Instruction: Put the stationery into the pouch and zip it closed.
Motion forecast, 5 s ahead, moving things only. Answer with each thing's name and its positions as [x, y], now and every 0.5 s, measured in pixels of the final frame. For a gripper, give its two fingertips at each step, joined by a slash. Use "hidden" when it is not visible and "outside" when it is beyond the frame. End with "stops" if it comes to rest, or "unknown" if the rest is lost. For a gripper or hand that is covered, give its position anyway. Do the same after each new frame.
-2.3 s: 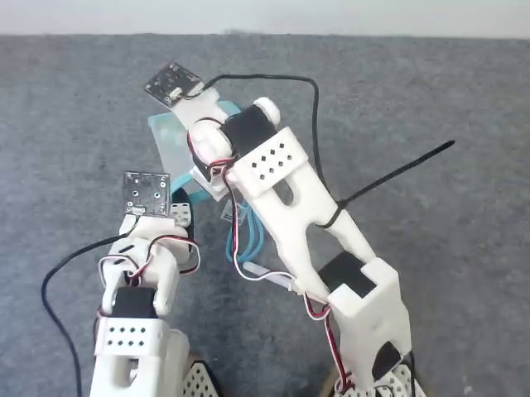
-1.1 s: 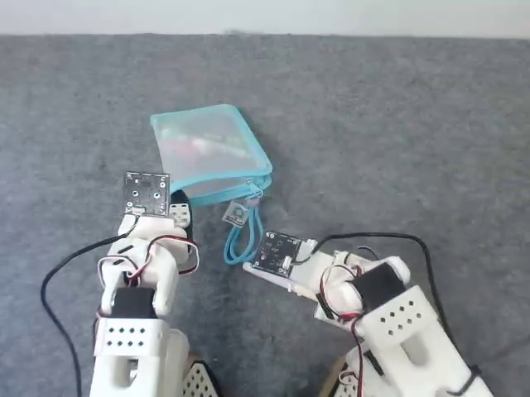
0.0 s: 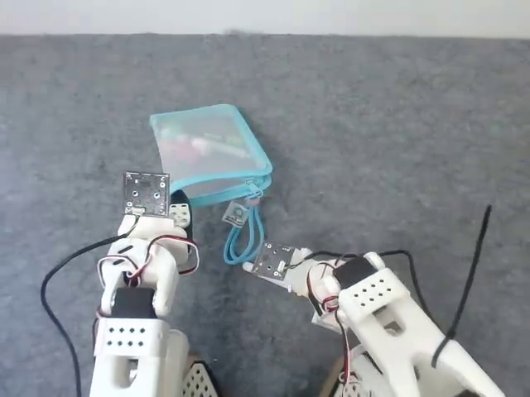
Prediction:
blue-edged mesh zipper pouch: [211, 155] [211, 155] [211, 155] [211, 155] [211, 155] [211, 155] [210, 156] [209, 156] [204, 158] [193, 170] [195, 173]
pink and cream pen: [296, 288] [283, 263] [269, 238] [250, 211] [221, 184] [202, 170] [198, 171] [196, 170] [191, 172] [180, 183] [178, 186]
left gripper: [174, 187]/[179, 188] [174, 187]/[179, 188] [174, 187]/[179, 188] [174, 187]/[179, 188] [174, 187]/[179, 188] [175, 187]/[180, 188] [173, 187]/[178, 188] [168, 185]/[173, 185] [158, 182]/[163, 183] [133, 182]/[138, 182] [130, 191]/[135, 190]
right gripper: [315, 301]/[320, 290] [300, 277]/[306, 267] [286, 253]/[292, 245] [265, 227]/[272, 220] [239, 201]/[247, 193] [235, 182]/[250, 170] [258, 179]/[279, 164] [282, 190]/[301, 178] [300, 198]/[318, 190] stops

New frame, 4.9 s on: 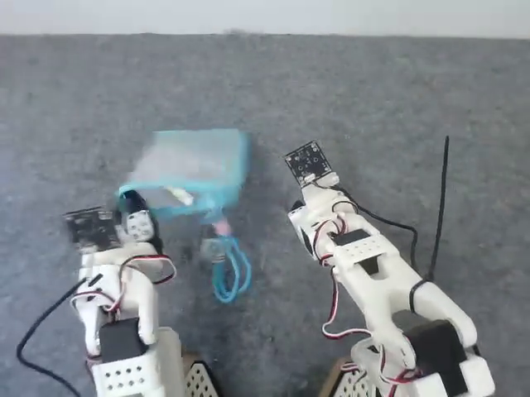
blue-edged mesh zipper pouch: [189, 172] [220, 175] [228, 172] [233, 175] [231, 175] [229, 175] [229, 175] [230, 175] [232, 174] [235, 169] [238, 155]
pink and cream pen: [171, 185] [206, 187] [217, 183] [218, 184] [217, 184] [216, 184] [216, 184] [217, 184] [220, 182] [229, 176] [236, 159]
left gripper: [123, 190]/[129, 189] [154, 194]/[161, 194] [178, 193]/[186, 200] [176, 192]/[184, 200] [174, 190]/[182, 199] [170, 189]/[177, 198] [170, 187]/[176, 197] [172, 187]/[179, 197] [178, 186]/[185, 197] [174, 186]/[192, 194] [171, 188]/[196, 192]
right gripper: [299, 199]/[316, 190] [299, 199]/[316, 190] [298, 200]/[316, 191] [298, 200]/[316, 191] [289, 206]/[311, 190] [273, 218]/[298, 190] [260, 227]/[286, 192] [256, 220]/[280, 192] [252, 208]/[270, 191] [261, 200]/[269, 193] [267, 184]/[274, 179]

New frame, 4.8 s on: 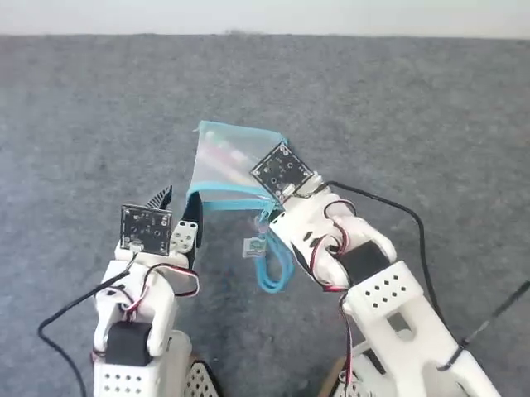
blue-edged mesh zipper pouch: [238, 167] [239, 137] [252, 135] [240, 156] [234, 170] [234, 173] [253, 166] [272, 159] [260, 160] [283, 170] [291, 174]
pink and cream pen: [234, 172] [239, 141] [251, 141] [239, 160] [231, 171] [231, 172] [251, 168] [271, 164] [250, 168] [276, 185] [287, 191]
left gripper: [171, 185]/[196, 191] [171, 191]/[195, 194] [225, 205]/[245, 213] [242, 209]/[265, 222] [233, 207]/[271, 233] [234, 211]/[246, 221] [219, 201]/[230, 211] [204, 192]/[214, 202] [182, 184]/[194, 192] [218, 204]/[244, 220] [233, 213]/[265, 234]
right gripper: [267, 194]/[274, 189] [267, 169]/[273, 164] [282, 166]/[289, 161] [270, 184]/[277, 179] [267, 198]/[273, 193] [263, 206]/[269, 201] [285, 197]/[293, 192] [308, 189]/[317, 184] [359, 196]/[381, 191] [371, 206]/[401, 200] [370, 206]/[401, 201]

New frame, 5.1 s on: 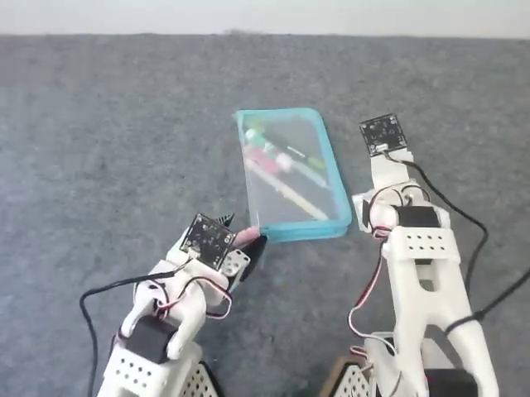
pink and cream pen: [287, 191] [289, 193] [291, 202] stops
left gripper: [234, 213]/[267, 236] [224, 207]/[260, 226] [223, 200]/[252, 213] [187, 186]/[193, 186] [144, 173]/[149, 173] [144, 172]/[149, 172] [145, 171]/[149, 171] [147, 177]/[152, 177] [156, 218]/[161, 218] [161, 243]/[166, 243] [161, 245]/[166, 245]
right gripper: [370, 206]/[401, 201] [365, 209]/[394, 203] [359, 213]/[385, 206] [358, 208]/[378, 203] [355, 198]/[366, 195] [359, 186]/[365, 185] [361, 187]/[366, 186] [359, 210]/[365, 208] [360, 253]/[366, 251] [361, 268]/[367, 266] [361, 268]/[367, 266]

